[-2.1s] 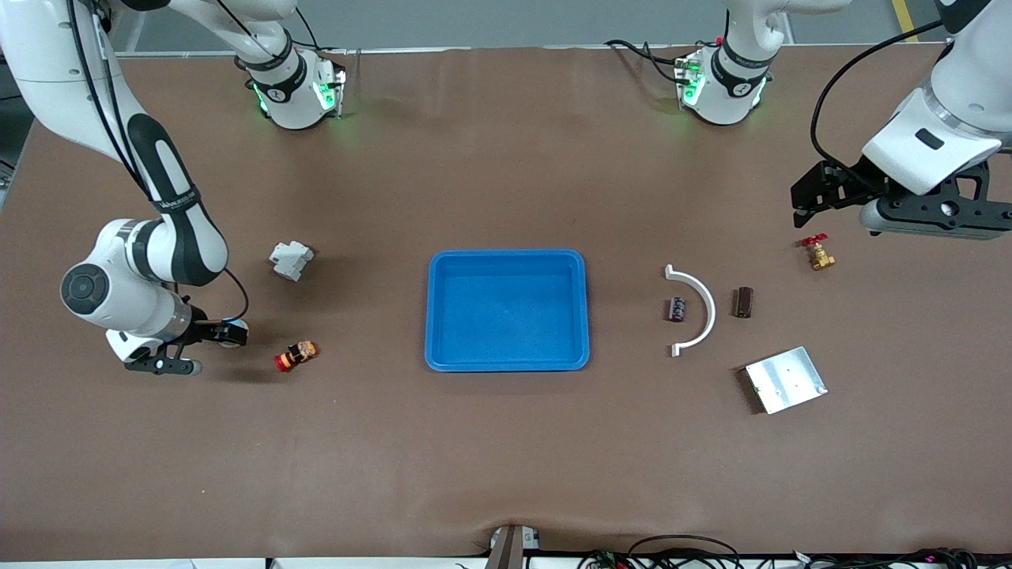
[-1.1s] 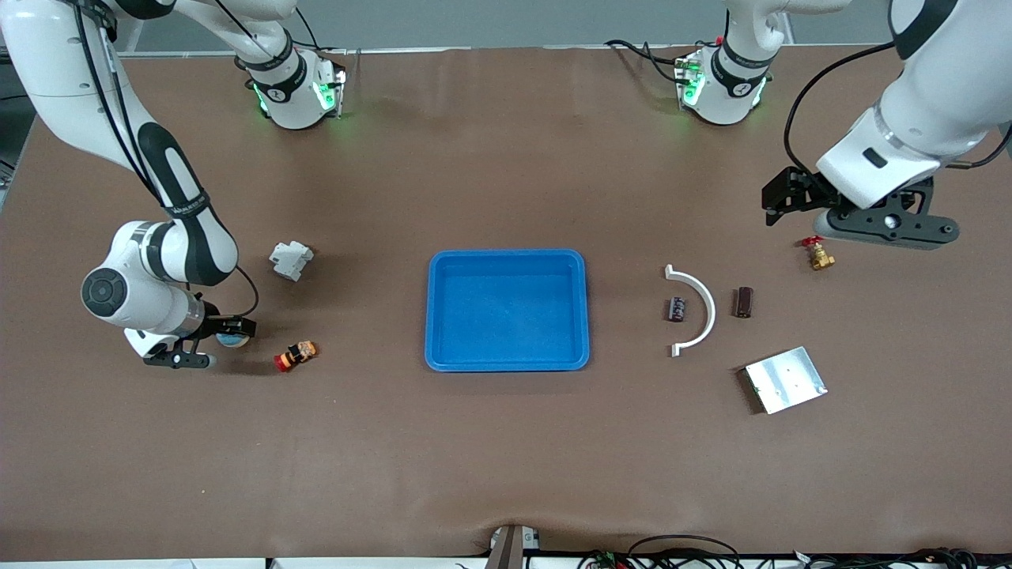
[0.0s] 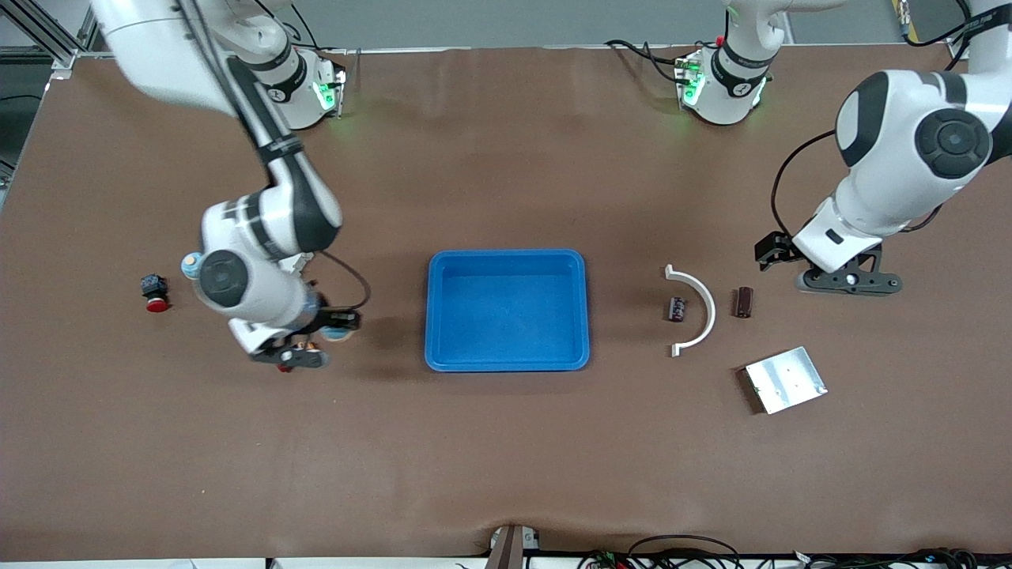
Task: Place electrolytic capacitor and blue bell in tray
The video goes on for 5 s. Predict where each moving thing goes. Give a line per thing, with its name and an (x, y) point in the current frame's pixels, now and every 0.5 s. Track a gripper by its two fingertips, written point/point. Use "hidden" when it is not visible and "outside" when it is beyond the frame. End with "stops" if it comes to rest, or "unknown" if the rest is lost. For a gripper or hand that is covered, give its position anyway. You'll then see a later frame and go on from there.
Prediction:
blue bell: (335, 327) (410, 307) (454, 296) stops
dark brown cylindrical capacitor: (743, 302) (743, 302) (743, 302) (743, 302) (743, 302) (743, 302) (743, 302) (746, 302) (759, 305) (718, 314) (662, 325)
robot's left gripper: (764, 267)/(817, 270) (741, 276)/(788, 280) (732, 293)/(776, 297) (736, 303)/(779, 308) (729, 306)/(770, 311) (727, 304)/(767, 309) (735, 306)/(755, 308) (749, 305)/(764, 307) (766, 307)/(781, 303) (716, 314)/(725, 303) (660, 318)/(665, 304)
robot's right gripper: (321, 323)/(351, 325) (417, 291)/(446, 300) (440, 289)/(467, 299) (444, 288)/(470, 297) (437, 287)/(474, 300) (332, 293)/(375, 309) (215, 290)/(260, 304) (117, 284)/(165, 296) (74, 262)/(126, 273) (104, 257)/(147, 269) (163, 255)/(201, 266)

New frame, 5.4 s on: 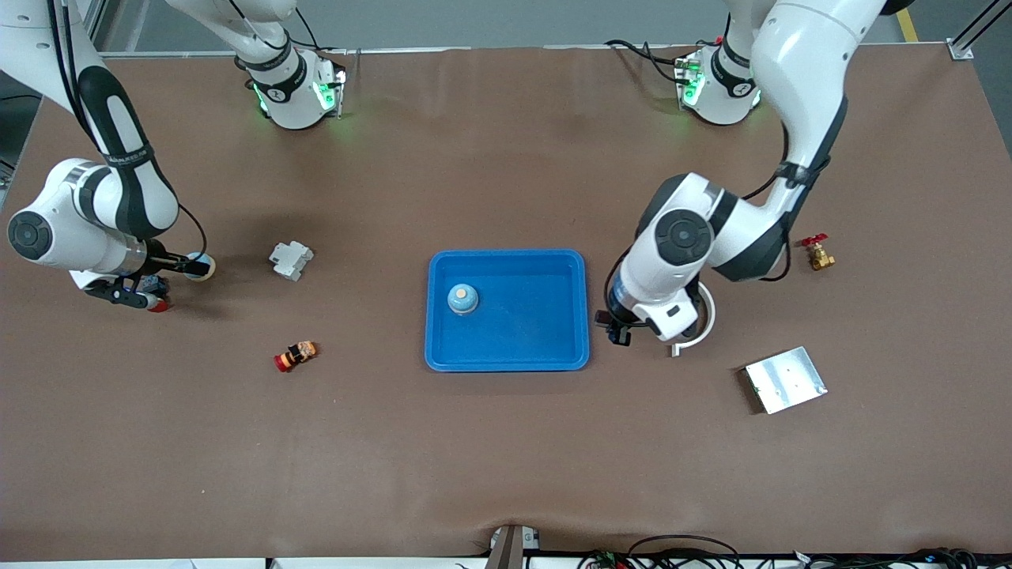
blue bell: (198, 266) (198, 266) (198, 266) (201, 270) (209, 279) (247, 293) (305, 309) (363, 325) (402, 331) (435, 335) (459, 334)
dark brown cylindrical capacitor: (618, 333) (593, 335) (568, 336) (555, 337) (552, 339) stops
robot's left gripper: (611, 331)/(613, 316) (581, 341)/(581, 326) (559, 335)/(559, 321) (552, 335)/(553, 321) (549, 338)/(550, 324) (547, 346)/(550, 319) (554, 359)/(559, 318) (567, 359)/(586, 321) (584, 344)/(619, 317) (598, 330)/(641, 317) (602, 327)/(647, 323)
robot's right gripper: (168, 259)/(205, 269) (175, 259)/(211, 268) (176, 259)/(213, 266) (189, 262)/(214, 267) (190, 271)/(217, 275) (206, 287)/(235, 289) (238, 305)/(268, 307) (338, 315)/(368, 322) (425, 323)/(453, 333) (441, 326)/(468, 336) (446, 326)/(472, 337)

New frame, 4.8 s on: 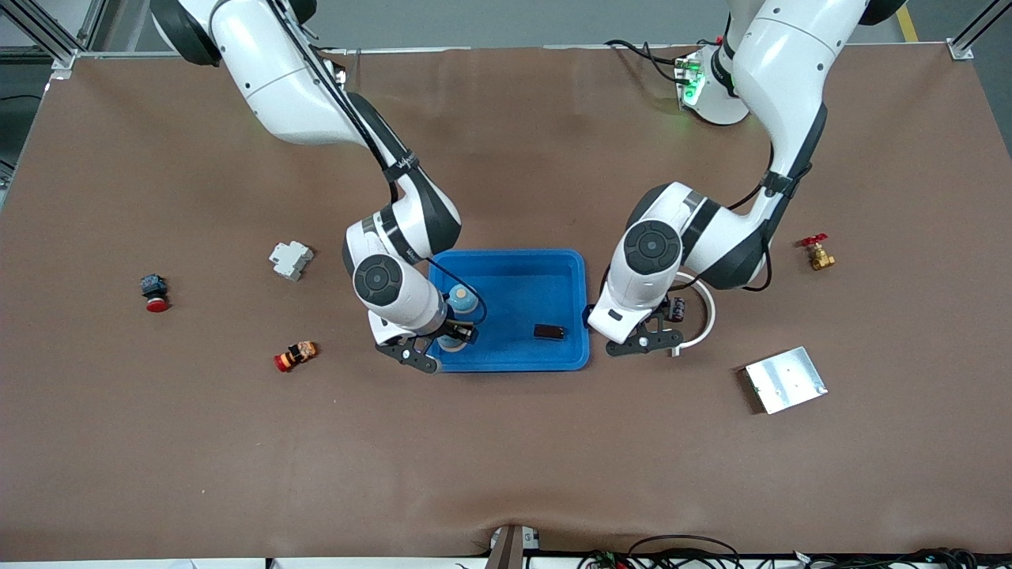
blue bell: (452, 337) (466, 330) (480, 324) (486, 317) stops
black electrolytic capacitor: (675, 310) (675, 310) (675, 310) (675, 310) hidden hidden hidden hidden hidden hidden (639, 317)
robot's left gripper: (599, 326)/(643, 318) (608, 331)/(652, 329) (620, 319)/(663, 319) (637, 314)/(680, 316) (645, 311)/(687, 313) (647, 307)/(688, 309) (659, 308)/(700, 309) (665, 308)/(690, 309) (669, 312)/(683, 312) (654, 321)/(668, 318) (632, 324)/(641, 314)
robot's right gripper: (442, 327)/(469, 337) (451, 323)/(477, 333) (432, 330)/(469, 346) (401, 331)/(440, 348) (353, 335)/(395, 351) (183, 311)/(228, 327) (74, 255)/(130, 265) (26, 223)/(88, 231) stops

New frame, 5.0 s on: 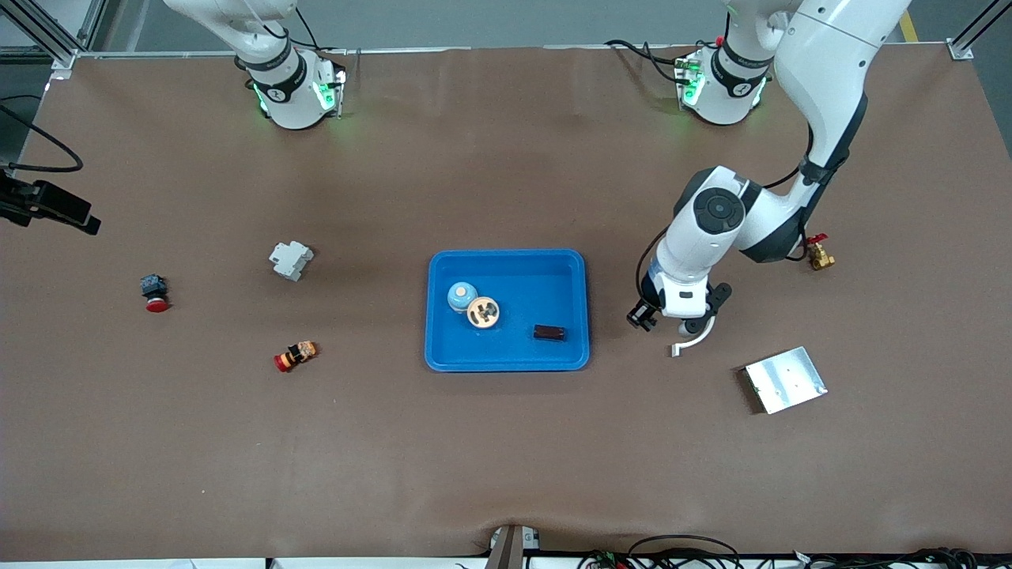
black electrolytic capacitor: (642, 318) (608, 304) (581, 287) (566, 285) (557, 291) (554, 292) hidden hidden hidden hidden (558, 289)
robot's left gripper: (634, 324)/(643, 314) (599, 312)/(603, 298) (573, 290)/(574, 276) (557, 285)/(558, 271) (555, 294)/(555, 280) (553, 294)/(554, 280) (554, 295)/(555, 281) (555, 312)/(557, 276) (553, 318)/(565, 281) (558, 315)/(594, 291) (615, 335)/(662, 325)

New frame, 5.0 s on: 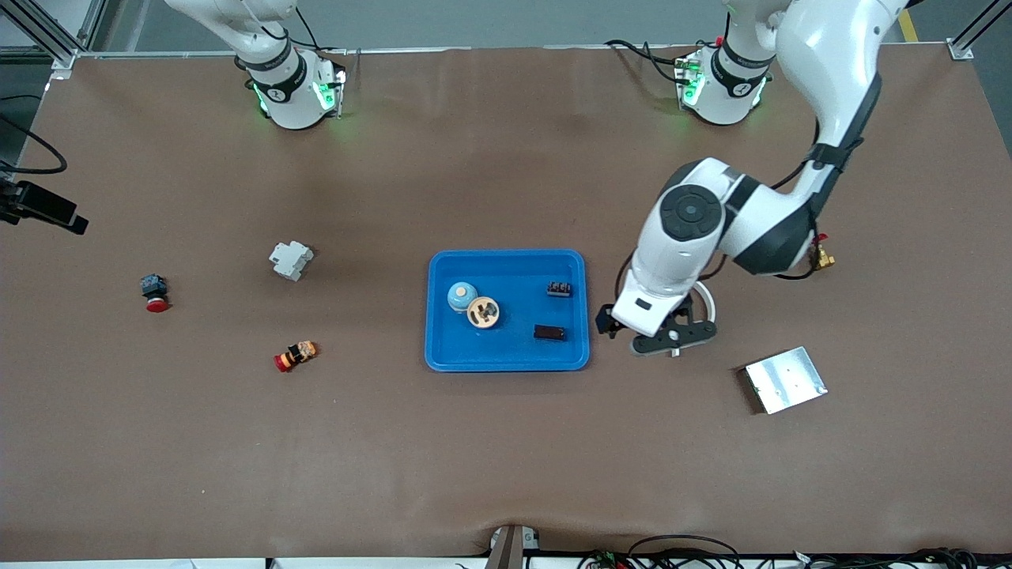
robot's left gripper: (611, 333)/(657, 323) (666, 350)/(716, 347) (688, 355)/(740, 351) (714, 359)/(767, 356) (759, 333)/(816, 335) (784, 295)/(845, 298) (789, 284)/(851, 286) (808, 229)/(875, 231) (811, 216)/(877, 218) (809, 217)/(874, 219) (801, 217)/(866, 220)

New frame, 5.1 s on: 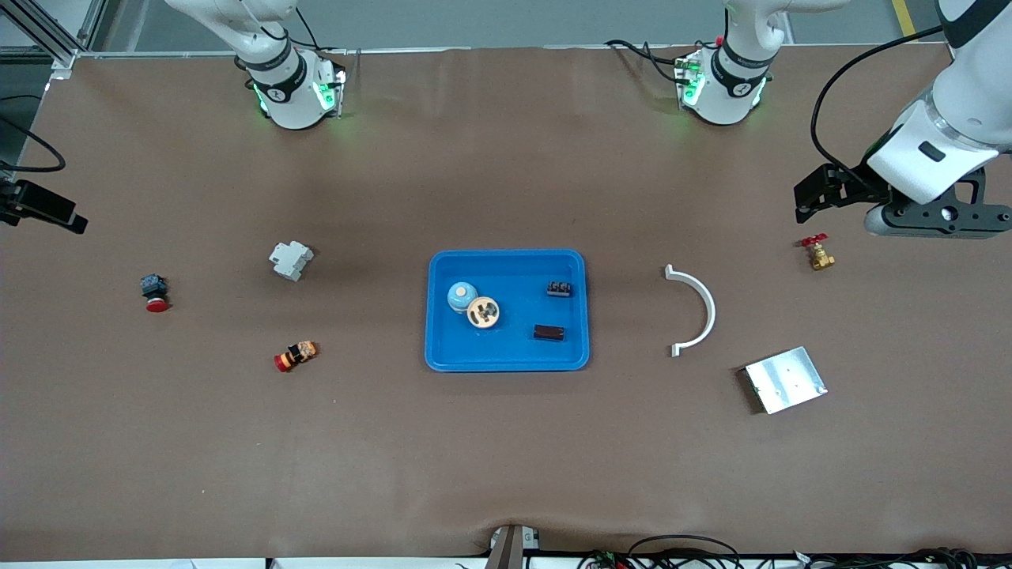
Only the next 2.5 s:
robot's right gripper: (22, 220)/(83, 227) (35, 219)/(96, 224) stops

